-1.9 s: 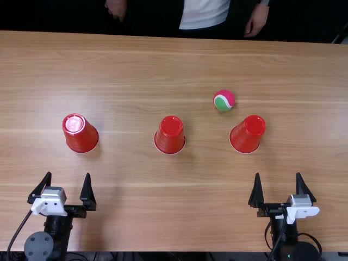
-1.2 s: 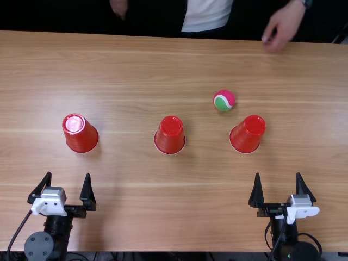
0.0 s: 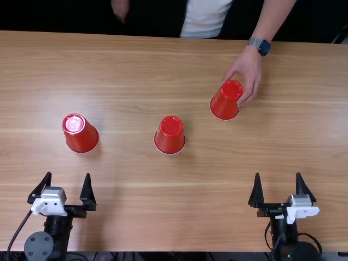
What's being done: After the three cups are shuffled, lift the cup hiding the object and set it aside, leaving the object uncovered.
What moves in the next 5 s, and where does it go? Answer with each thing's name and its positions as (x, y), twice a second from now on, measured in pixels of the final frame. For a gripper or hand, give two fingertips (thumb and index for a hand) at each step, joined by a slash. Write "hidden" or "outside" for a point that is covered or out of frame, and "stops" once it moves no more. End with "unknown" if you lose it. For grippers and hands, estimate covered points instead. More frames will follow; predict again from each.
red plastic cup: (226, 101) (239, 121) (251, 138) (250, 138) (244, 138) (201, 137) (164, 138) (164, 139) (164, 139) (152, 131) (114, 131)
red plastic cup: (170, 135) (170, 135) (170, 136) (170, 138) (175, 139) (211, 138) (243, 138) stops
red plastic cup: (80, 134) (80, 134) (80, 134) (80, 134) (80, 134) (80, 134) (80, 134) (80, 134) (80, 134) (85, 147) (124, 144)
hand on the left: (120, 19)/(124, 23) (122, 16)/(126, 20) (125, 19)/(130, 24) (141, 70)/(148, 81) (159, 113)/(169, 130) (195, 115)/(209, 130) (226, 116)/(243, 131) (181, 80)/(197, 93) (75, 98)/(81, 105) (60, 113)/(71, 134) (98, 116)/(112, 133)
hand on the right: (221, 84)/(238, 104) (234, 105)/(253, 125) (245, 122)/(264, 142) (241, 112)/(258, 134) (233, 103)/(246, 127) (197, 100)/(200, 124) (165, 98)/(160, 121) (196, 79)/(192, 96) (179, 89)/(175, 110) (159, 94)/(153, 116) (116, 96)/(109, 116)

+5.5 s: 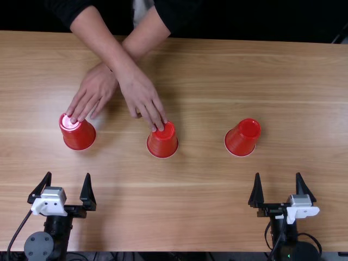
hand on the left: (136, 117)/(154, 131) (125, 62)/(130, 72) (116, 16)/(110, 21) (119, 19)/(114, 23) (122, 23)/(118, 26) (125, 25)/(122, 29) (126, 26)/(123, 31) stops
hand on the right: (76, 97)/(67, 114) (171, 59)/(167, 69) (253, 26)/(253, 30) (248, 28)/(247, 32) (243, 29)/(241, 34) (240, 30)/(237, 35) stops
robot's left gripper: (53, 172)/(89, 174) (51, 172)/(88, 174) (38, 170)/(79, 170) (26, 162)/(71, 159) (23, 148)/(68, 144) (28, 141)/(71, 138) (35, 135)/(76, 132) (45, 121)/(83, 120) (46, 115)/(83, 114) (51, 119)/(86, 119) (56, 124)/(91, 124)
robot's right gripper: (258, 173)/(297, 172) (259, 173)/(298, 172) (270, 170)/(313, 169) (276, 155)/(322, 154) (269, 149)/(310, 147) (266, 139)/(306, 138) (259, 138)/(298, 136) stops

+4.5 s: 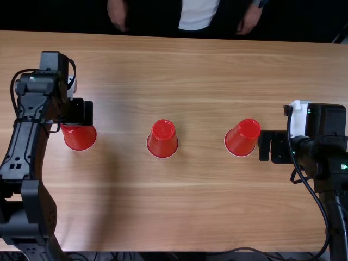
red plastic cup: (78, 132) (78, 132) (80, 132) (57, 121) (30, 124) (22, 152) (28, 159) (34, 166) (34, 166) hidden hidden
robot's left gripper: (51, 120)/(86, 119) (57, 125)/(91, 124) (64, 125)/(84, 125) (53, 112)/(75, 110) (7, 123)/(31, 116) (3, 154)/(26, 145) (6, 161)/(35, 150) (0, 158)/(36, 144) (26, 139)/(69, 133) (32, 157)/(76, 154) (36, 183)/(78, 179)
robot's right gripper: (258, 138)/(296, 136) (258, 138)/(296, 136) (258, 138)/(296, 136) (258, 138)/(296, 136) (253, 139)/(292, 135) (254, 139)/(293, 135) (254, 139)/(293, 135) (254, 139)/(293, 135) (256, 146)/(295, 142) (257, 167)/(297, 163) (263, 189)/(305, 184)

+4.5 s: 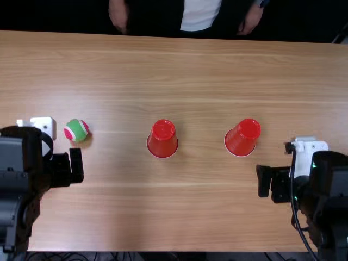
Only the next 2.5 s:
robot's left gripper: (32, 155)/(76, 151) (35, 181)/(77, 177) (40, 192)/(79, 189) (36, 186)/(74, 181) (40, 175)/(77, 171) (42, 174)/(79, 171)
robot's right gripper: (257, 165)/(297, 161) (263, 187)/(305, 182) (267, 203)/(309, 202) (265, 194)/(306, 194) (273, 172)/(316, 173) (261, 173)/(299, 173)

